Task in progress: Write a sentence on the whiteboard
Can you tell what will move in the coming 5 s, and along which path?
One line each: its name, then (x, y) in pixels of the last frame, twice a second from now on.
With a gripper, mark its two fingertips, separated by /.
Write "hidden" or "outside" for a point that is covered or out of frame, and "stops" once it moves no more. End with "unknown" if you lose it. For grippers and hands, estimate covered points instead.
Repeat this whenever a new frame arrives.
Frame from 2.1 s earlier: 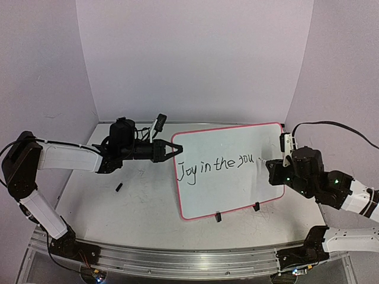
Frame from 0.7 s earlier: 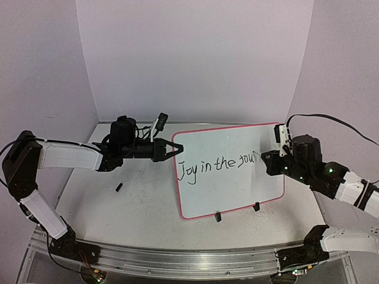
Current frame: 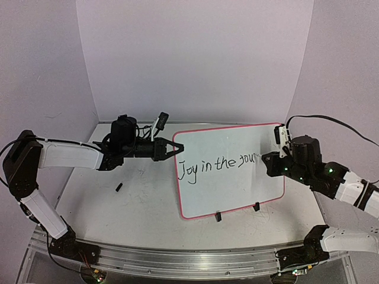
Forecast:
white marker: (265, 158) (265, 158) (265, 159) (265, 161) (265, 164) (265, 165) (266, 162) (268, 160) (269, 159) (272, 160) (272, 161)
right gripper: (262, 158)/(263, 156) (262, 158)/(264, 156) (262, 159)/(264, 157) (262, 161)/(264, 159) (262, 164)/(263, 162) (262, 165)/(263, 163) (263, 162)/(264, 160) (264, 160)/(265, 158) (266, 159)/(267, 156) (269, 160)/(270, 157) (269, 161)/(271, 158)

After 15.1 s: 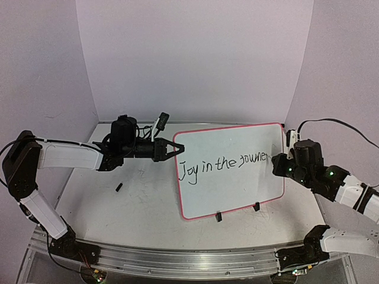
white marker: (275, 160) (276, 162) (276, 160) (276, 158) (276, 159) (276, 163) (275, 166) (273, 169) (279, 168) (280, 165) (289, 158)
right gripper: (272, 160)/(273, 157) (273, 162)/(274, 160) (273, 159)/(274, 157) (273, 158)/(274, 155) (273, 158)/(274, 156) (273, 163)/(274, 161) (272, 166)/(273, 163) (270, 169)/(271, 166) (276, 168)/(277, 165) (277, 165)/(278, 162) (286, 158)/(287, 155)

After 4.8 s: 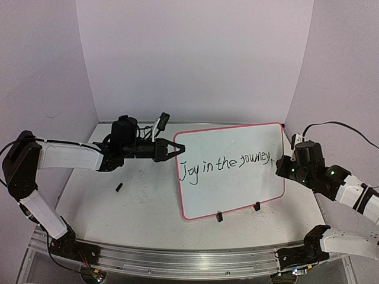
white marker: (279, 164) (301, 152) (299, 142) (292, 138) (291, 138) (287, 135) (278, 127) (239, 144) (221, 157) (204, 168) (202, 171)
black marker cap: (119, 187) (119, 187) (119, 187) (119, 187) (120, 187) (123, 172) (130, 134) (159, 150) (168, 165) (176, 178) (176, 181)
left gripper: (185, 150)/(185, 147) (185, 155)/(184, 151) (142, 139)/(141, 136) (130, 180)/(118, 183) (125, 185)/(118, 185) (125, 172)/(122, 170) (132, 132)/(131, 129) (162, 149)/(162, 145) (171, 165)/(171, 161) (178, 178)/(180, 175) (179, 181)/(181, 178)
right gripper: (276, 164)/(277, 161) (297, 151)/(299, 149) (295, 141)/(297, 138) (288, 137)/(290, 134) (287, 137)/(289, 134) (283, 134)/(285, 131) (274, 126)/(275, 123) (235, 144)/(236, 141) (218, 158)/(218, 155) (202, 170)/(202, 166) (200, 174)/(199, 170)

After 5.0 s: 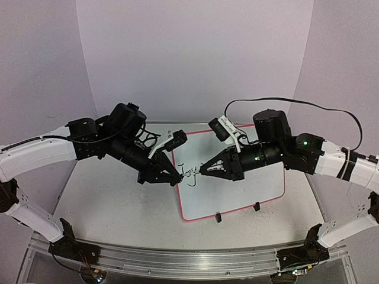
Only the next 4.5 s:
white marker: (203, 170) (198, 182) (194, 186) (186, 190) (173, 200) (179, 211) (160, 219) (147, 222) stops
black marker cap: (176, 180) (176, 192) (173, 197) (167, 200) (154, 210) (163, 215) (146, 217) (135, 218) stops
left gripper: (179, 180)/(181, 177) (178, 193)/(180, 189) (175, 198)/(177, 195) (169, 200)/(171, 197) (157, 211)/(159, 208) (160, 174)/(151, 160) (143, 127)/(126, 118) (130, 108)/(112, 105) (129, 98)/(110, 97) (128, 86)/(109, 87)
right gripper: (200, 173)/(200, 169) (196, 184)/(195, 180) (191, 189)/(189, 185) (182, 194)/(180, 191) (168, 206)/(166, 202) (175, 213)/(174, 210) (155, 219)/(156, 216) (142, 223)/(144, 220) (183, 177)/(194, 175) (244, 105)/(268, 105)

